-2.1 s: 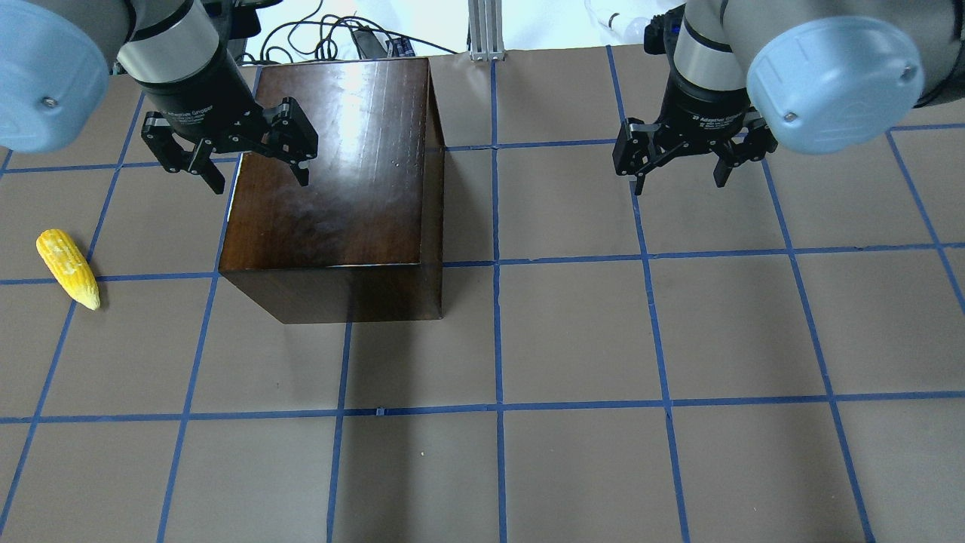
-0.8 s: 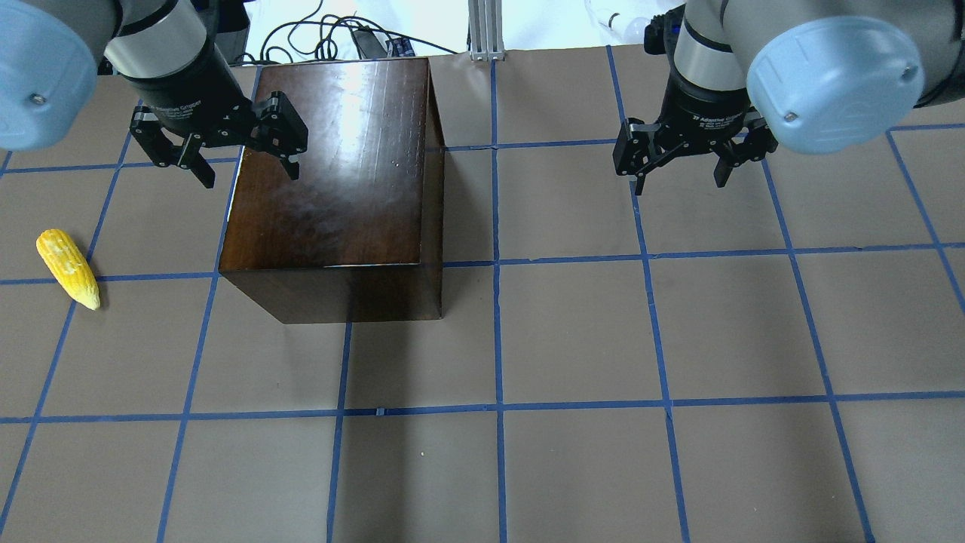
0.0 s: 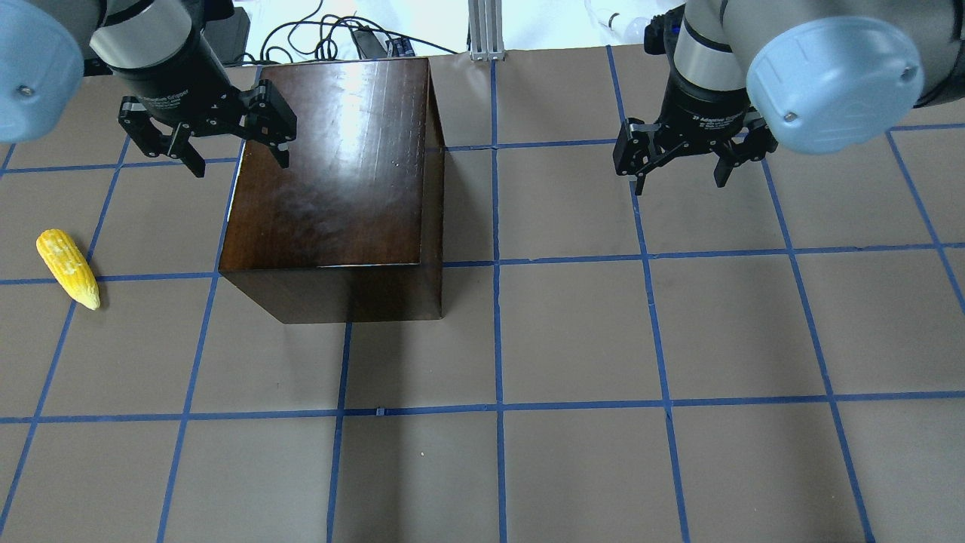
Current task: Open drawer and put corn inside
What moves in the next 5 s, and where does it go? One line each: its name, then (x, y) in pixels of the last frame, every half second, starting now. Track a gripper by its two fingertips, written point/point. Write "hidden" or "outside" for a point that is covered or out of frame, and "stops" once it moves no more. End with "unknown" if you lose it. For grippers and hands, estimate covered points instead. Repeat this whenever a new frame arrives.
robot's left gripper: (207, 171)/(284, 162) (207, 156)/(283, 146) (201, 142)/(277, 131) (181, 134)/(258, 122) (179, 135)/(256, 124) (177, 138)/(255, 127) (150, 128)/(225, 118) (85, 134)/(148, 130) (132, 155)/(179, 149) (174, 178)/(214, 168) (196, 184)/(233, 173)

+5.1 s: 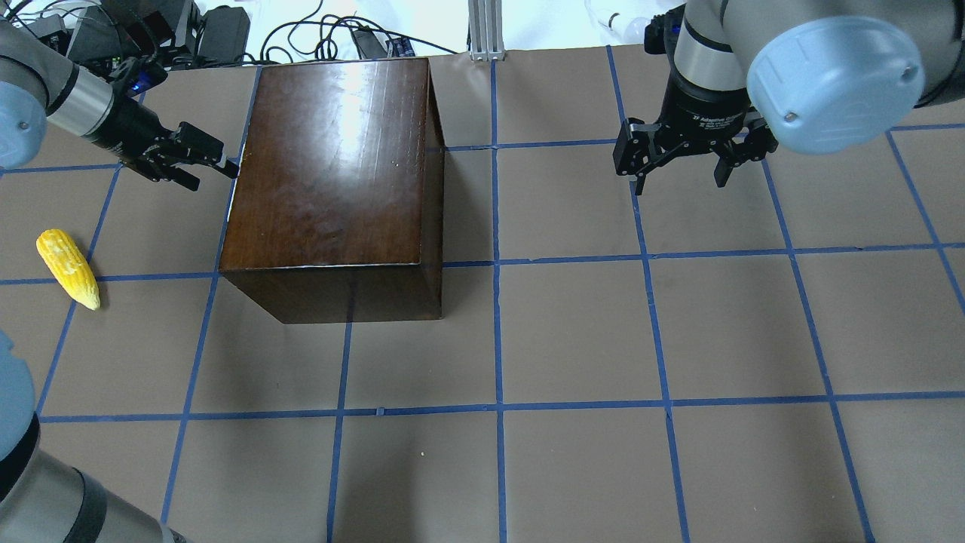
light wooden drawer with dark front: (315, 190) (315, 190) (315, 190) (305, 190) (296, 190) (286, 190) (272, 190) (262, 192) (259, 192) (250, 192) (238, 195)
robot's left gripper: (199, 185)/(236, 173) (214, 189)/(249, 177) (224, 192)/(257, 179) (215, 194)/(248, 184) (202, 192)/(237, 184) (190, 190)/(225, 183) (176, 194)/(211, 186) (164, 200)/(198, 190) (159, 196)/(193, 188) (151, 195)/(185, 190) (133, 200)/(167, 196)

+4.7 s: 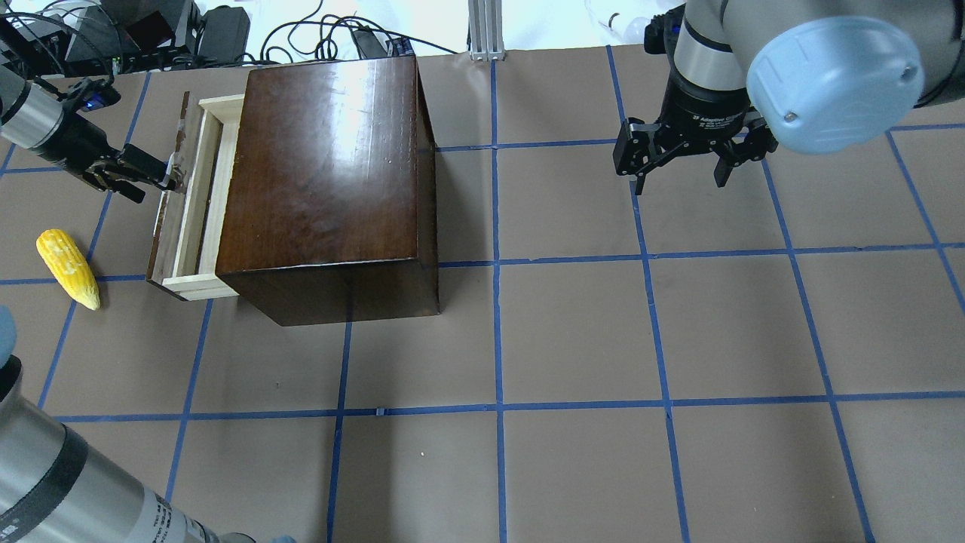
yellow corn cob: (68, 267) (68, 267) (68, 267) (68, 267) (68, 267) (68, 267) (68, 267) (64, 276) (43, 244) (23, 200) (39, 144)
light wooden drawer with dark front: (246, 193) (232, 196) stops
robot's left gripper: (145, 197)/(179, 192) (129, 201)/(163, 196) (113, 192)/(149, 188) (35, 194)/(80, 182) outside/(49, 212) (11, 267)/(61, 237) (26, 283)/(74, 253) (46, 283)/(81, 260) (44, 261)/(65, 247) (6, 195)/(32, 184) (63, 126)/(81, 122)

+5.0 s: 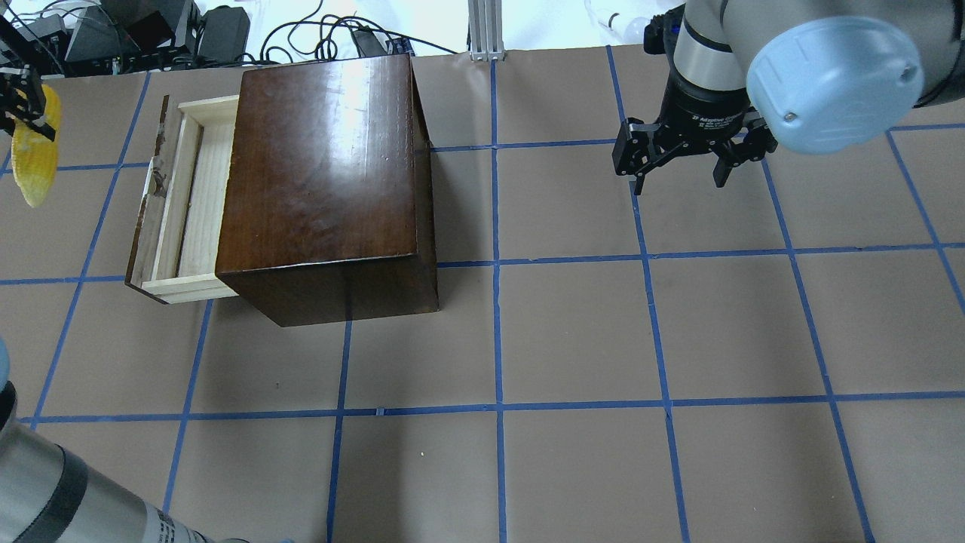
yellow corn cob: (36, 143) (95, 155) (154, 167) (202, 178) (213, 183) (214, 182) (206, 180) (196, 180) stops
robot's left gripper: (57, 128)/(75, 124) (153, 128)/(169, 127) (184, 159)/(199, 158) (207, 174)/(222, 172) (208, 171)/(229, 168) (175, 158)/(225, 151) (143, 133)/(200, 122) (131, 128)/(199, 122) (198, 147)/(273, 143) (233, 178)/(307, 173) (239, 194)/(312, 190)

